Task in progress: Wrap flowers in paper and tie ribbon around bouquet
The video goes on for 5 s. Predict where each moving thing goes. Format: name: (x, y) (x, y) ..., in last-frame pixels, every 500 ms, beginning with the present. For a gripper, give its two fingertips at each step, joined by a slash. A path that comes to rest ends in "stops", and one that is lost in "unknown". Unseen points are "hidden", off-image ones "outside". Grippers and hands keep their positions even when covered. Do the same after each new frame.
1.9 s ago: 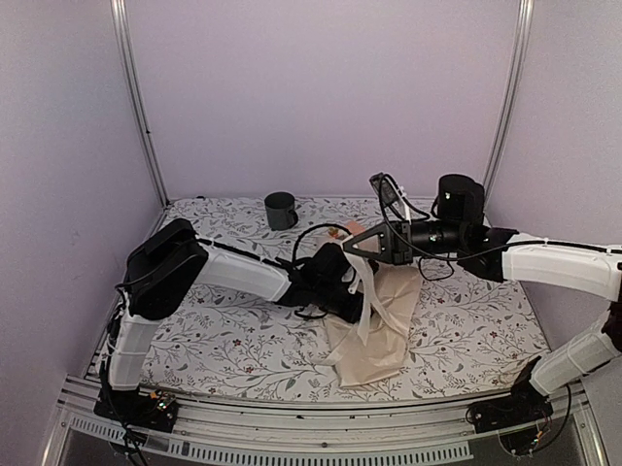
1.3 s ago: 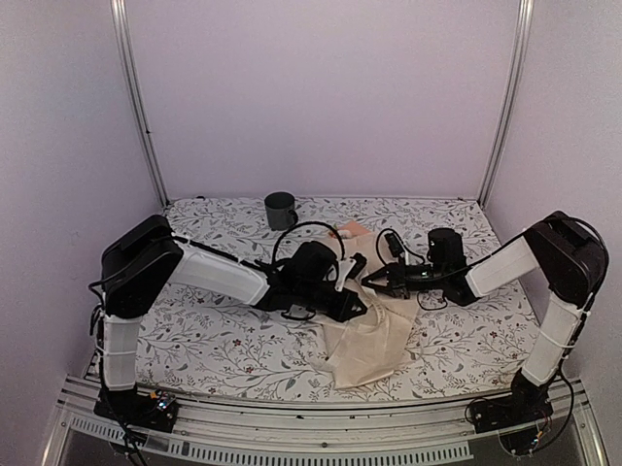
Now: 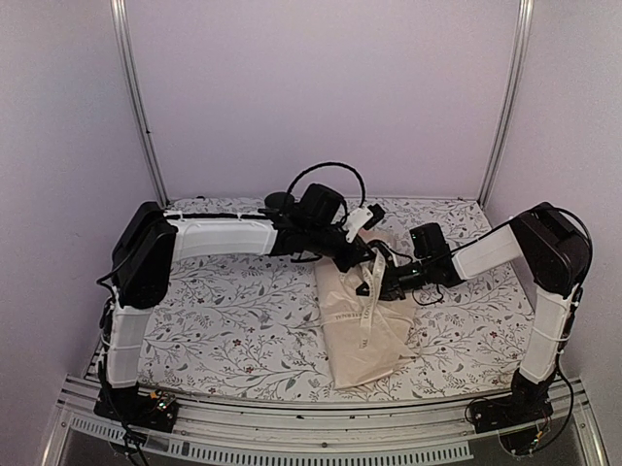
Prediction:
cream printed ribbon: (366, 311) (361, 302) (354, 297) (346, 308) (348, 312) (348, 311) stops
robot's left gripper: (371, 256)/(371, 256) (354, 237)/(356, 239) (315, 205)/(341, 226) (322, 221)/(329, 228) (341, 283)/(348, 289) (331, 270)/(344, 279) (338, 282)/(338, 282) (342, 285)/(342, 285) (343, 287)/(343, 287) stops
robot's right gripper: (358, 292)/(359, 293) (360, 296)/(360, 297) (360, 296)/(360, 296) (360, 295)/(360, 295) (359, 292)/(359, 292) (359, 291)/(359, 292) (358, 281)/(361, 284) (365, 262)/(368, 264) (349, 281)/(352, 284) (344, 275)/(349, 279) (344, 281)/(346, 284)

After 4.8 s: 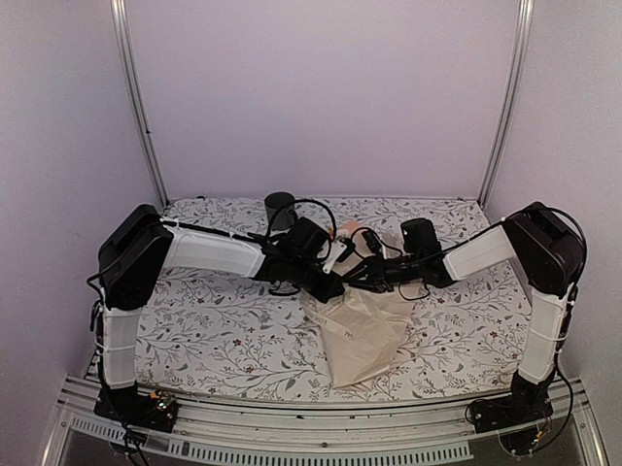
cream printed ribbon: (344, 309) (344, 309) (345, 305) (344, 301) (339, 304) (336, 307) (337, 307) (337, 307) (332, 303) (328, 304) (333, 312)
robot's left gripper: (342, 291)/(342, 291) (341, 292)/(341, 292) (337, 295)/(341, 297) (333, 292)/(333, 292) (304, 286)/(304, 286) (240, 283)/(251, 284) (333, 270)/(347, 288) (307, 286)/(312, 296) (284, 262)/(284, 262) (219, 304)/(242, 299) (331, 273)/(348, 303)
robot's right gripper: (344, 279)/(348, 283) (343, 280)/(346, 283) (353, 282)/(353, 283) (367, 283)/(367, 284) (371, 292)/(371, 292) stops

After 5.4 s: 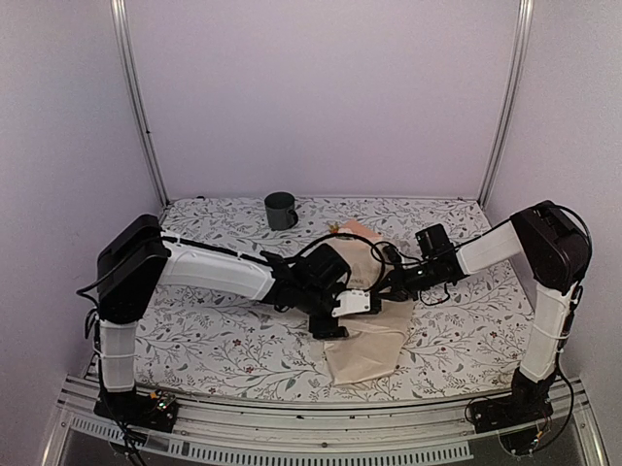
robot's left gripper: (345, 306)/(345, 334) (351, 300)/(351, 300) (363, 292)/(363, 292) (364, 294)/(364, 294) (364, 298)/(364, 298) (369, 293)/(369, 293) (369, 295)/(369, 295) (365, 299)/(365, 299) stops
robot's right gripper: (373, 294)/(373, 294) (372, 308)/(372, 308) (373, 322)/(375, 323) (392, 299)/(403, 303) (376, 282)/(377, 283) (369, 316)/(369, 316) (388, 290)/(390, 291) (371, 302)/(377, 305) (368, 315)/(376, 326) (366, 308)/(371, 320) (370, 311)/(370, 311)

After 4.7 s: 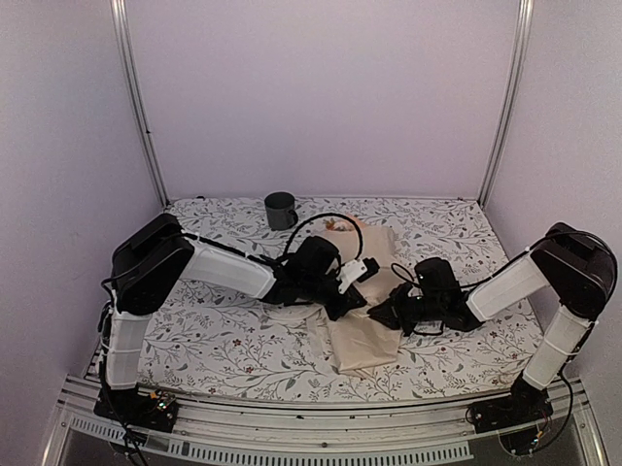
paper-wrapped flower bouquet: (363, 294) (363, 294) (367, 294) (365, 293) (365, 293) (364, 293) (363, 293) (364, 293) (365, 291) (360, 283) (357, 282)
cream printed ribbon: (332, 312) (333, 310) (340, 312) (339, 312) (339, 313) (337, 313) (335, 314) (336, 313) (339, 308) (339, 305) (346, 303)
robot's left gripper: (364, 303)/(364, 303) (367, 294)/(367, 294) (377, 303)/(377, 303) (361, 296)/(361, 296) (362, 299)/(362, 299) (360, 300)/(360, 300) (362, 300)/(362, 300) (361, 299)/(361, 299) (364, 301)/(365, 302) (347, 267)/(362, 288) (259, 301)/(285, 313)
robot's right gripper: (370, 311)/(371, 314) (369, 311)/(369, 311) (394, 316)/(395, 317) (397, 294)/(405, 298) (368, 300)/(379, 299) (362, 311)/(373, 307) (363, 332)/(372, 326) (366, 316)/(367, 316) (403, 303)/(403, 304) (406, 315)/(406, 316) (403, 307)/(403, 308)

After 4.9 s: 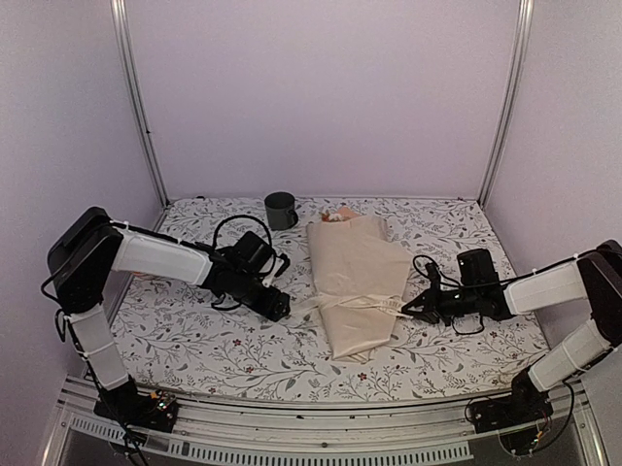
paper-wrapped flower bouquet: (357, 282) (357, 282) (357, 282) (357, 282) (357, 282) (357, 282) (365, 273) (367, 263) stops
cream printed ribbon: (346, 303) (343, 300) (341, 299) (339, 298) (340, 291) (341, 287) (351, 281) (359, 293) stops
robot's left gripper: (264, 301)/(289, 314) (252, 304)/(277, 316) (243, 303)/(268, 312) (269, 305)/(269, 305) (275, 255)/(275, 255) (266, 243)/(266, 243) (253, 251)/(253, 251) (207, 275)/(207, 275) (222, 263)/(222, 263) (231, 249)/(231, 249) (232, 248)/(232, 248)
robot's right gripper: (403, 310)/(404, 310) (400, 298)/(400, 298) (400, 300)/(401, 300) (398, 290)/(398, 290) (394, 267)/(394, 267) (393, 257)/(393, 257) (420, 259)/(420, 259) (463, 295)/(463, 296) (447, 251)/(467, 269) (389, 296)/(408, 291) (396, 302)/(411, 296)

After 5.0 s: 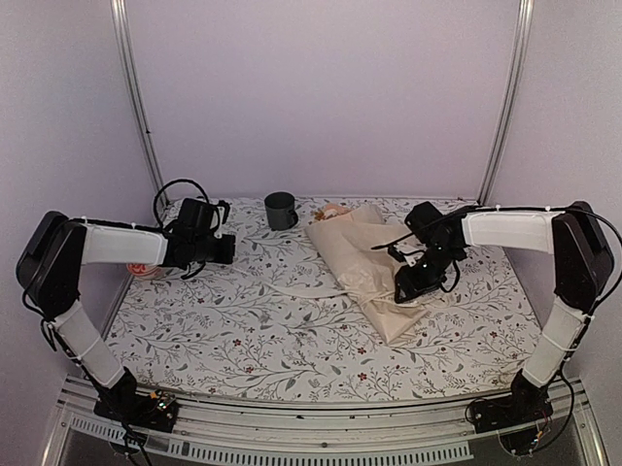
paper-wrapped flower bouquet: (367, 263) (367, 263) (367, 263) (375, 255) (366, 245) (365, 245) (365, 245) (357, 250) (352, 261) (353, 273) (354, 276)
cream printed ribbon: (356, 295) (356, 295) (356, 294) (359, 267) (360, 269) (366, 274) (375, 277) (368, 283) (354, 296) (345, 312) (342, 318)
robot's left gripper: (232, 248)/(232, 248) (234, 249)/(234, 249) (234, 249)/(234, 249) (234, 239)/(234, 239) (229, 238)/(229, 238) (230, 238)/(230, 238) (250, 244)/(250, 244) (318, 248)/(318, 248) (317, 272)/(317, 272) (312, 279)/(312, 279) (309, 277)/(309, 277)
robot's right gripper: (396, 301)/(411, 295) (398, 307)/(413, 301) (406, 306)/(406, 306) (414, 253)/(414, 253) (418, 254)/(419, 254) (419, 266)/(426, 267) (401, 233)/(422, 236) (380, 256)/(392, 258) (351, 297)/(360, 298) (372, 274)/(393, 274) (352, 305)/(371, 296)

